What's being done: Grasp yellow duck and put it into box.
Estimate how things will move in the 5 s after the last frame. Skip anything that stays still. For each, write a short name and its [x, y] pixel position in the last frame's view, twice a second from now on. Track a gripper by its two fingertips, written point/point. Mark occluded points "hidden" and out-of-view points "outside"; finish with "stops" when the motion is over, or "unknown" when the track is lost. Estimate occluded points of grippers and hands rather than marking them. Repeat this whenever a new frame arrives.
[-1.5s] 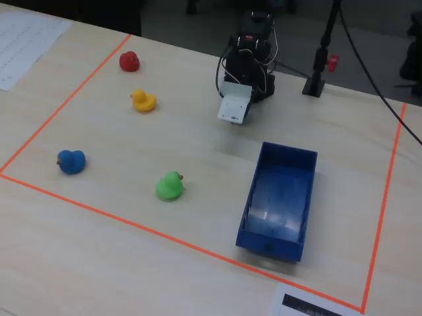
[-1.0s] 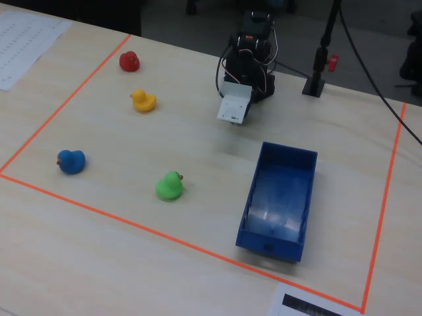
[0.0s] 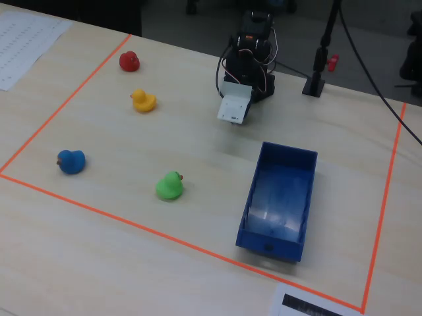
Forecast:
yellow rubber duck: [143, 101] [143, 101] [143, 101] [143, 101] [143, 101] [143, 101] [143, 101] [143, 100] [142, 100] [142, 98] [145, 92]
gripper: [234, 124]/[235, 125] [234, 124]/[235, 125] [234, 124]/[235, 125] [234, 124]/[235, 125] [227, 121]/[232, 122] [184, 105]/[197, 112] [131, 85]/[136, 95] [130, 88]/[133, 100] [140, 98]/[144, 110] [132, 94]/[133, 96] [131, 93]/[131, 95]

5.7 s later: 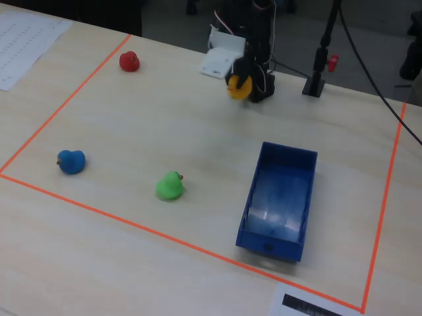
yellow rubber duck: [239, 87] hidden hidden hidden [280, 205] stops
gripper: [229, 89]/[232, 89] [278, 101]/[282, 101] [289, 145]/[293, 145] [282, 187]/[286, 187] [267, 199]/[286, 202] [266, 187]/[272, 187] [224, 104]/[224, 104] [231, 112]/[231, 112] [235, 124]/[235, 124] stops

